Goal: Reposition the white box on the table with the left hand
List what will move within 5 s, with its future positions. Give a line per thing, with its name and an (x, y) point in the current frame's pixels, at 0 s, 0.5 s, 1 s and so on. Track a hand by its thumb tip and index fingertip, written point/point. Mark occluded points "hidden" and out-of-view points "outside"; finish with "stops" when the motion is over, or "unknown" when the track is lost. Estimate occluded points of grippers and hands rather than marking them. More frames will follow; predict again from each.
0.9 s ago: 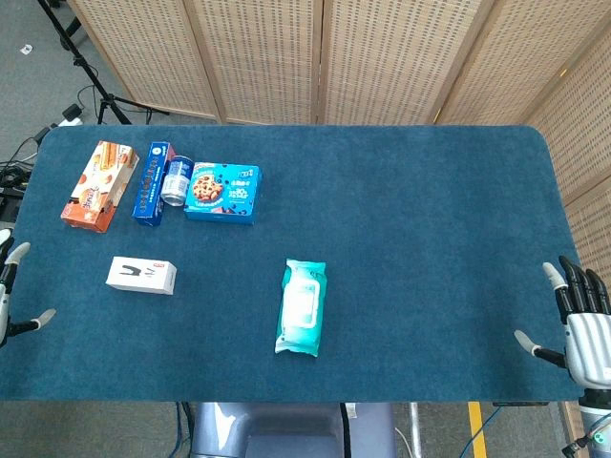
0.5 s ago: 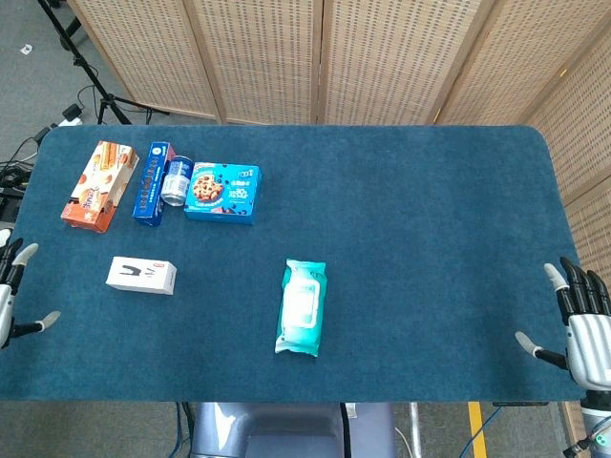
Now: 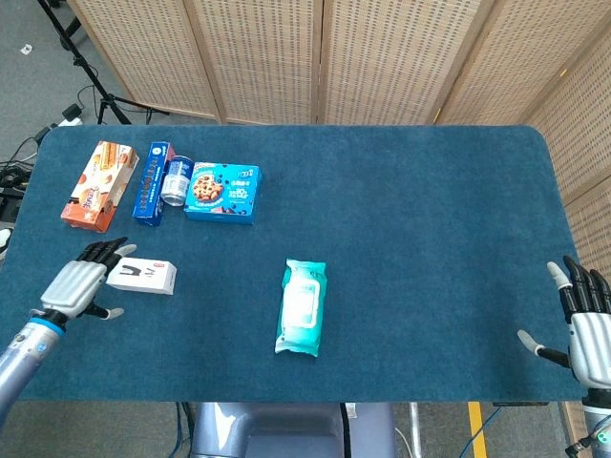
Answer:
white box: (141, 276) (141, 276) (141, 276) (142, 273) (154, 266) (176, 274) (190, 286) (186, 292) stops
left robot hand: (123, 311)/(136, 246) (152, 299)/(172, 239) (153, 295)/(169, 254) (150, 291)/(164, 253) (159, 284)/(169, 246) (173, 291)/(176, 253) (184, 302)/(184, 264) (184, 312)/(176, 258) (164, 323)/(150, 252) (168, 324)/(168, 251) (181, 317)/(194, 249)

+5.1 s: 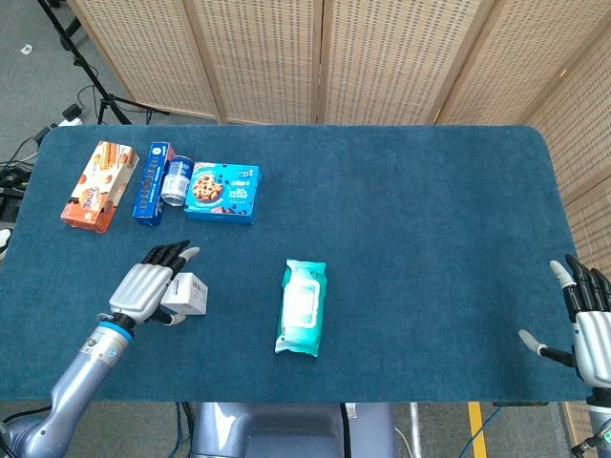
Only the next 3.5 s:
white box: (183, 293) (183, 293) (184, 294) (188, 286) (196, 285) (197, 300) (193, 305) (193, 305)
left robot hand: (184, 316)/(199, 249) (182, 311)/(194, 264) (180, 308)/(189, 271) (179, 300)/(181, 264) (178, 297)/(175, 262) (176, 312)/(174, 266) (152, 320)/(143, 253) (127, 319)/(111, 248)

